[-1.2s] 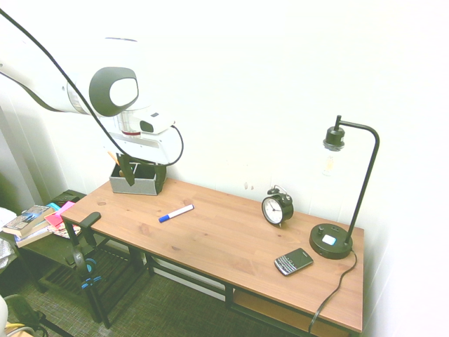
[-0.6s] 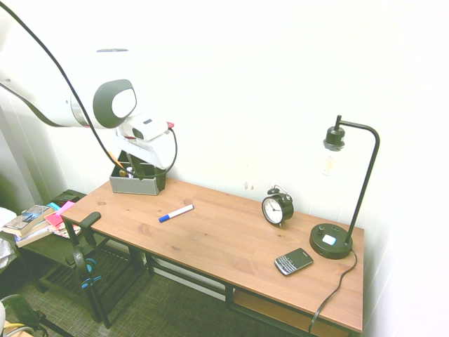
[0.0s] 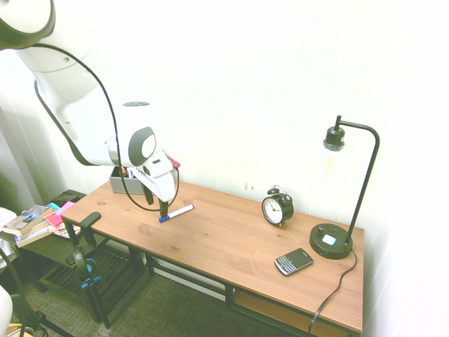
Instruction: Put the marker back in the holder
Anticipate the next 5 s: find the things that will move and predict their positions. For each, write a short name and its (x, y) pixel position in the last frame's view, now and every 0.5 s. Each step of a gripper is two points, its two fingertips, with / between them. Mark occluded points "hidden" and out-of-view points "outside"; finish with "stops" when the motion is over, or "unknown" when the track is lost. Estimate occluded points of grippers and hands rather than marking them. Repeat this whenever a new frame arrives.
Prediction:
white marker with blue cap: (176, 213) (176, 213) (176, 213) (173, 210) (159, 193) (144, 177) (133, 166) (135, 171) (139, 176) (141, 179) (141, 180)
gripper: (164, 214)/(152, 202) (170, 220)/(159, 208) (173, 221)/(163, 210) (169, 217)/(165, 213) (166, 212)/(165, 211) (132, 170)/(131, 169) (123, 162)/(123, 161) (130, 173)/(129, 171) (131, 171)/(131, 169) (131, 165)/(128, 158) (148, 169)/(132, 156)

